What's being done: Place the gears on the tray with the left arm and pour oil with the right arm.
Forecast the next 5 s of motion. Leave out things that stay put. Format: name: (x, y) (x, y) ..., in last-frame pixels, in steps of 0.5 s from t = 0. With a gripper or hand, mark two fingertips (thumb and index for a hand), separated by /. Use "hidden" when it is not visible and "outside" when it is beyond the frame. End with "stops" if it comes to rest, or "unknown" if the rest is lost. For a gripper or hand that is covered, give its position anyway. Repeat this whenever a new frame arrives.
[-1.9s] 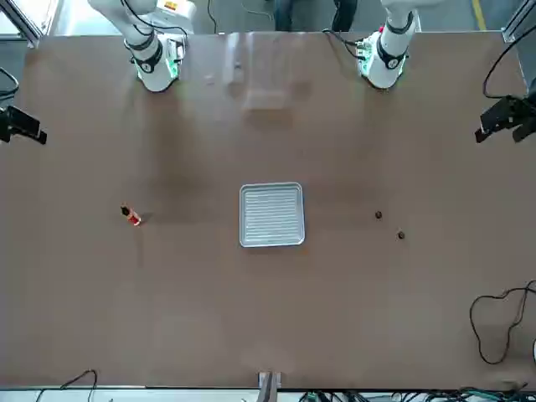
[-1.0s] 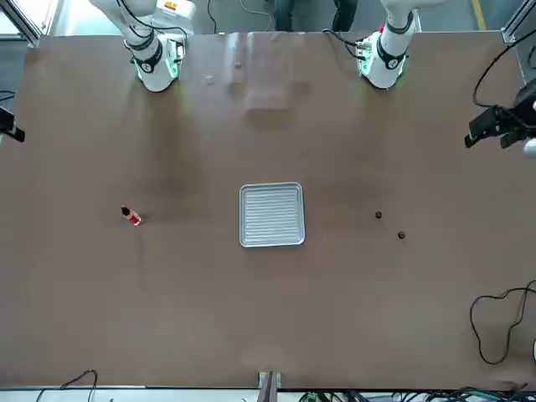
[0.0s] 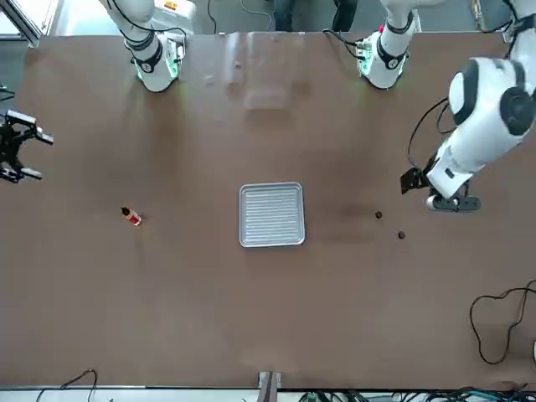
red oil bottle with black nozzle: (131, 216) (131, 216) (131, 216) (131, 216) (131, 216) (131, 216) (131, 216) (131, 217) (128, 219) (122, 221) (117, 223)
left gripper: (53, 142)/(41, 177) (79, 160)/(69, 194) (106, 179)/(97, 212) (120, 191)/(112, 220) (127, 197)/(120, 223) (133, 203)/(127, 226) (136, 208)/(131, 225) (135, 211)/(131, 224) (133, 212)/(129, 225) (127, 215)/(123, 228) (122, 216)/(118, 229)
right gripper: (404, 193)/(430, 194) (391, 200)/(413, 202) (379, 207)/(397, 209) (374, 210)/(390, 213) (374, 211)/(388, 214) (374, 212)/(387, 216) (373, 213)/(386, 216) stops

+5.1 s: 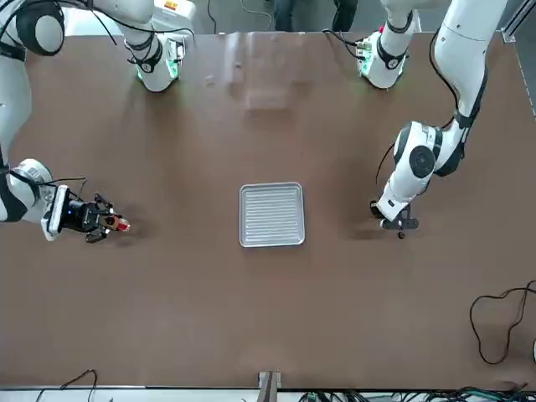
red oil bottle with black nozzle: (116, 223) (113, 223) (122, 219) (136, 217) (162, 209) (186, 198) (197, 193) (205, 189) (215, 178) (219, 170) (221, 165)
small black gear: (379, 215) hidden hidden hidden hidden hidden hidden (280, 207) stops
left gripper: (121, 216)/(117, 229) (117, 216)/(114, 229) (125, 212)/(121, 226) (138, 210)/(137, 224) (164, 202)/(165, 216) (187, 191)/(189, 205) (198, 186)/(199, 200) (205, 182)/(208, 196) (215, 171)/(219, 184) (218, 164)/(222, 177) (220, 161)/(224, 173)
right gripper: (375, 214)/(382, 216) (345, 214)/(352, 215) (301, 205)/(307, 208) (278, 200)/(283, 203) (272, 202)/(278, 204) (273, 205)/(281, 207) (272, 215)/(284, 217) (302, 240)/(318, 242) (347, 251)/(365, 254) (378, 247)/(397, 249) (389, 241)/(408, 243)

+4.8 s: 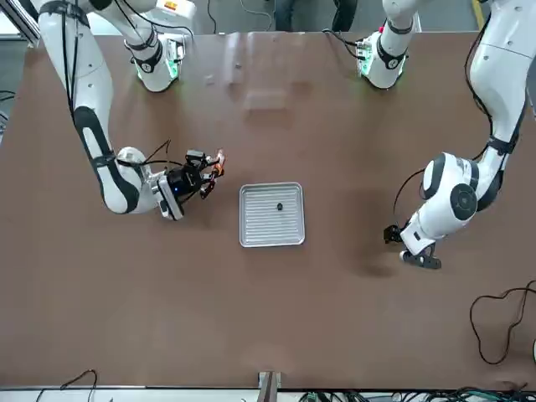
red oil bottle with black nozzle: (219, 166) (224, 163) (226, 162) (228, 161) (229, 160) stops
left gripper: (218, 162)/(222, 174) (224, 159)/(227, 172) (227, 158)/(230, 170) (229, 156)/(232, 169) (229, 155)/(233, 168) stops
right gripper: (387, 242)/(406, 245) (392, 239)/(410, 241) (394, 236)/(409, 239) (395, 234)/(408, 237) (396, 234)/(407, 237) (397, 234)/(406, 237) (388, 235)/(394, 237) (343, 223)/(349, 225) (298, 208)/(304, 211) (282, 203)/(287, 206) (280, 204)/(288, 207)

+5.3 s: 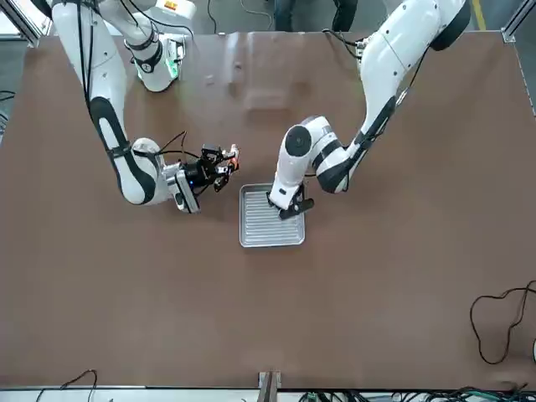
red oil bottle with black nozzle: (233, 161) (250, 157) (267, 154) (276, 152) (280, 156) (281, 157) (283, 158) (284, 159) (283, 160) (283, 161) (273, 168)
left gripper: (234, 156)/(237, 168) (252, 153)/(254, 165) (269, 151)/(270, 162) (278, 151)/(279, 160) (283, 155)/(283, 160) (284, 157)/(284, 162) (286, 160)/(286, 164) (287, 162)/(287, 165) (287, 163)/(287, 166) (286, 164)/(286, 167) (276, 171)/(276, 175)
right gripper: (280, 205)/(291, 209) (304, 225)/(319, 228) (328, 246)/(346, 248) (352, 258)/(377, 259) (384, 258)/(415, 259) (421, 237)/(457, 238) (446, 191)/(484, 192) (459, 168)/(497, 169) (461, 168)/(500, 169) stops

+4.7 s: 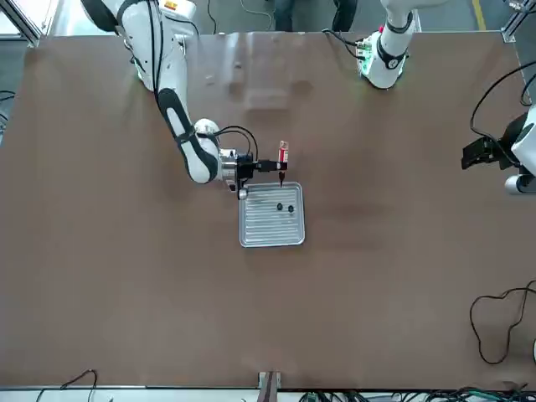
red oil bottle with black nozzle: (282, 162) (266, 173) (233, 187) (187, 193) (150, 199) (137, 206) (131, 212) (125, 215) (128, 215) (130, 216) (132, 216)
left gripper: (286, 164)/(286, 168) (270, 176)/(270, 180) (236, 188)/(236, 197) (190, 193)/(188, 204) (153, 196)/(150, 208) (140, 200)/(137, 213) (133, 204)/(131, 219) (128, 206)/(125, 220) (131, 207)/(127, 221) stops
right gripper: (464, 168)/(502, 168) (463, 169)/(502, 170) (464, 174)/(502, 175) (463, 176)/(501, 177) (461, 177)/(499, 178) (459, 177)/(497, 178) stops

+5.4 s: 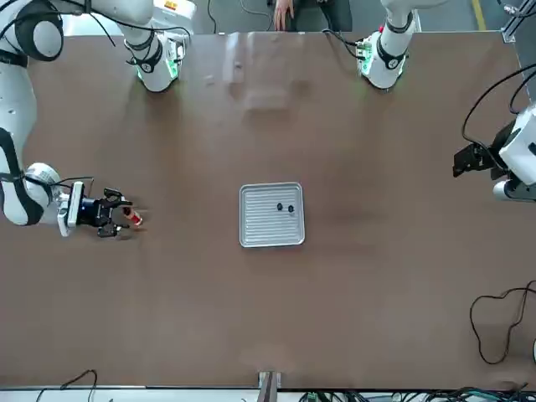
left gripper: (132, 203)/(129, 226) (125, 203)/(121, 227) (106, 203)/(103, 227) (73, 200)/(72, 227) (63, 183)/(57, 213) (54, 166)/(42, 200) (58, 153)/(36, 181) (70, 142)/(35, 158) (36, 165)/(0, 163) (44, 163)/(8, 165) (39, 160)/(3, 162)
hand on the left: (292, 17)/(284, 29) (286, 14)/(285, 23) (288, 8)/(287, 18) (288, 10)/(287, 18) (290, 15)/(285, 23) (292, 19)/(282, 28) (293, 21)/(282, 30) (293, 22)/(282, 30) (297, 8)/(286, 18) (295, 13)/(283, 23) (296, 16)/(285, 27)
hand on the right: (319, 1)/(324, 2) (317, 1)/(321, 3) (319, 4)/(320, 10) (317, 3)/(318, 7) (312, 6)/(313, 15) (307, 9)/(307, 24) (304, 12)/(304, 28) (302, 13)/(301, 28) (302, 14)/(301, 27) stops

